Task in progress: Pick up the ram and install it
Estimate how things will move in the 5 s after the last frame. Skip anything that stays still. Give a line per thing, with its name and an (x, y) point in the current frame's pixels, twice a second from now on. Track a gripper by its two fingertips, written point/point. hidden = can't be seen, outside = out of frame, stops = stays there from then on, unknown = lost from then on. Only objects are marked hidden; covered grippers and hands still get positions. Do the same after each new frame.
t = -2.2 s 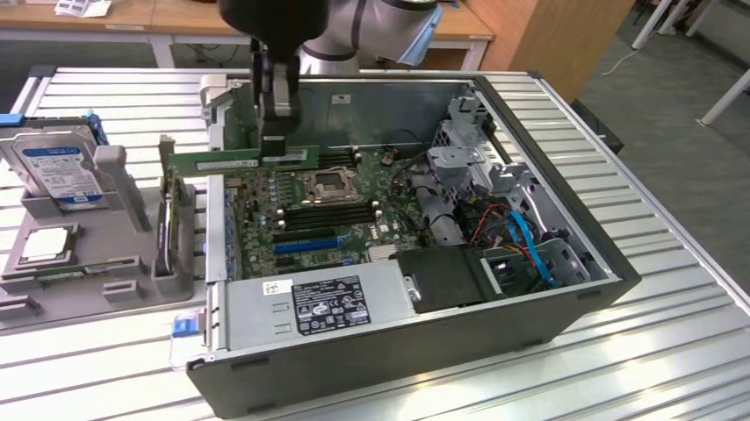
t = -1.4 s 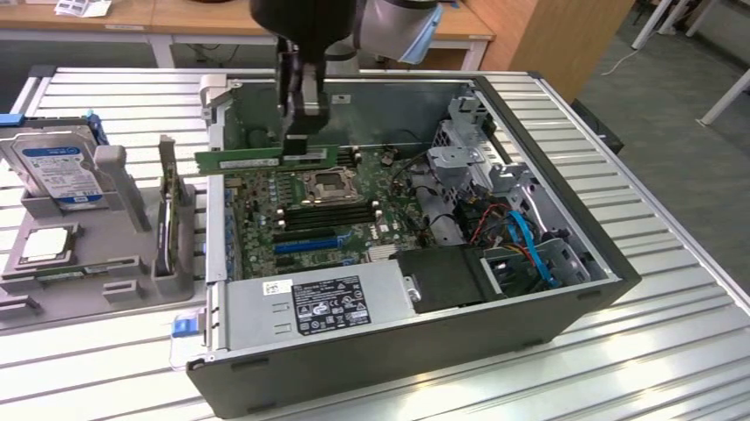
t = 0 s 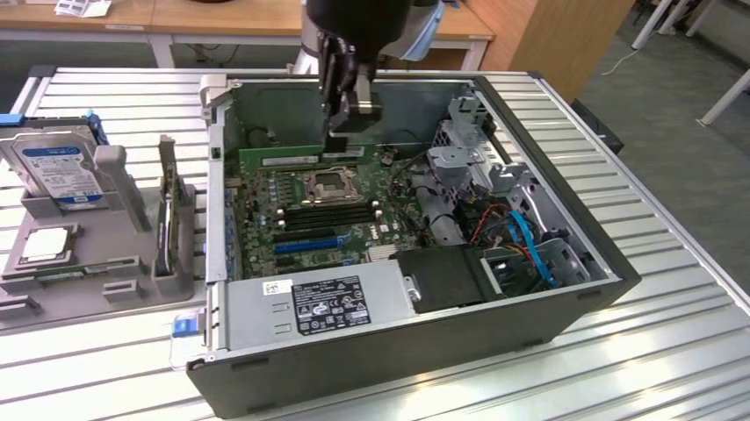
green RAM stick: (306, 158) (314, 158) (322, 157) (331, 157) (333, 155) (333, 152) (332, 150) (331, 146) (329, 141) (327, 136) (325, 130)
black robot gripper: (335, 152)/(334, 147) (343, 152)/(342, 147) (350, 151)/(349, 147) (358, 151)/(357, 146) (360, 149)/(359, 145) (359, 147)/(358, 142) (359, 144)/(357, 139) (357, 140)/(356, 135) (355, 135)/(354, 130) (353, 130)/(352, 125) (351, 124)/(350, 119)

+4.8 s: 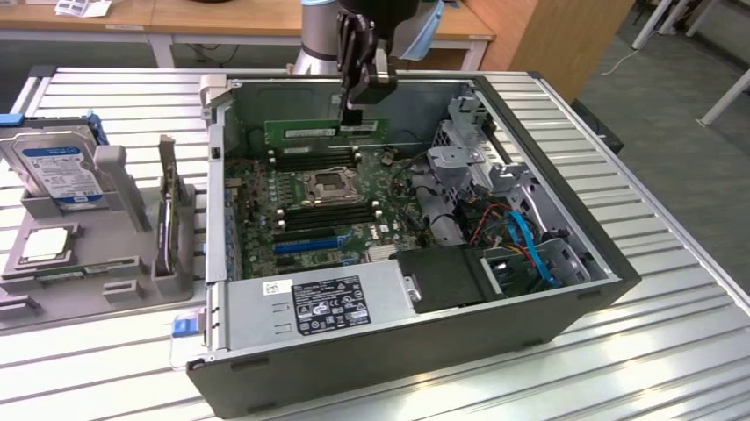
green RAM stick: (326, 131) (325, 128) (324, 124) (323, 120) (322, 118) (321, 115) (321, 115) (324, 114) (328, 113) stops
black robot gripper: (352, 125)/(350, 120) (350, 122)/(349, 117) (348, 118)/(347, 114) (347, 115)/(346, 110) (345, 111)/(344, 106) (345, 108)/(343, 103) (345, 108)/(343, 103) (347, 108)/(346, 103) (351, 108)/(350, 103) stops

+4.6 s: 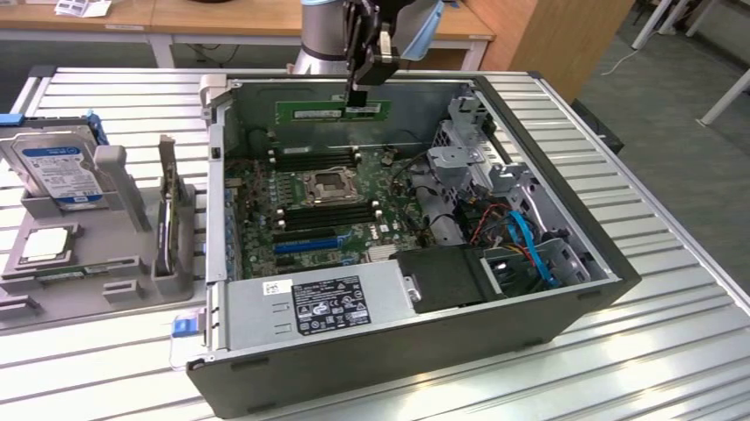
green RAM stick: (332, 113) (332, 115) (332, 117) (332, 120) (332, 123) (332, 127) (331, 132) (330, 136) (330, 140) stops
black robot gripper: (356, 108)/(355, 103) (356, 108)/(355, 104) (356, 110)/(355, 105) (356, 114)/(355, 109) (355, 117)/(354, 113) (355, 122)/(354, 117) (355, 126)/(353, 122) (354, 131)/(353, 126) (353, 134)/(352, 130) stops

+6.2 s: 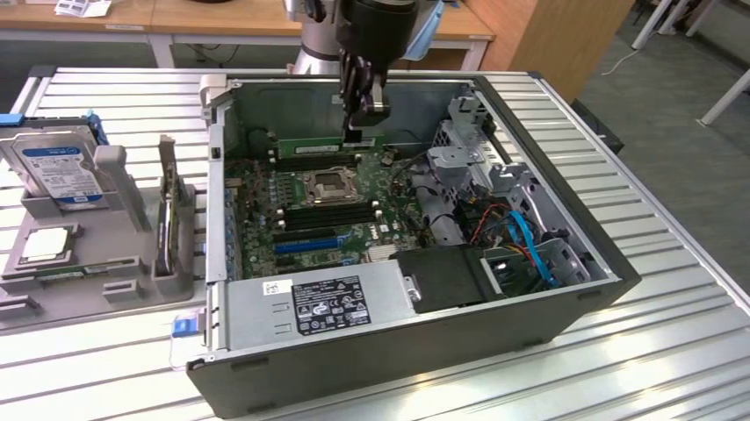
green RAM stick: (330, 147) (330, 151) (330, 153) (330, 156) (330, 159) (330, 162) (330, 166) (330, 169) (329, 173) stops
black robot gripper: (353, 143)/(352, 138) (353, 146)/(352, 141) (353, 149)/(352, 144) (353, 151)/(352, 147) (353, 154)/(352, 150) (352, 158)/(351, 153) (352, 161)/(350, 156) (352, 164)/(350, 159) (351, 167)/(350, 162) (350, 171)/(349, 166) (350, 173)/(349, 168)

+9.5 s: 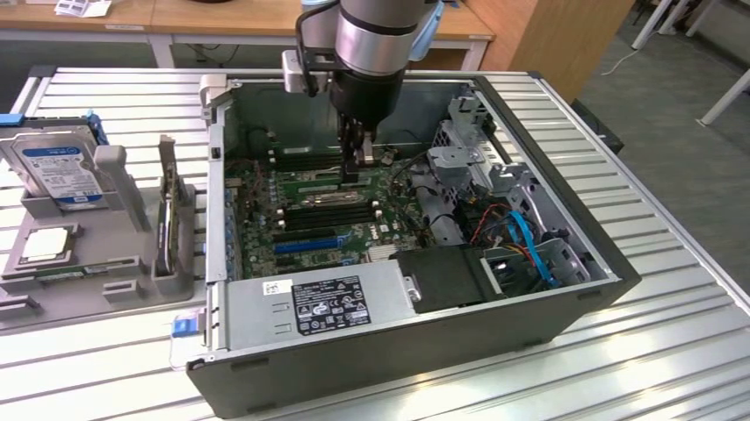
black robot gripper: (350, 182)/(349, 178) (350, 183)/(349, 179) (350, 185)/(349, 181) (349, 188)/(348, 184) (349, 190)/(348, 185) (349, 192)/(348, 187) stops

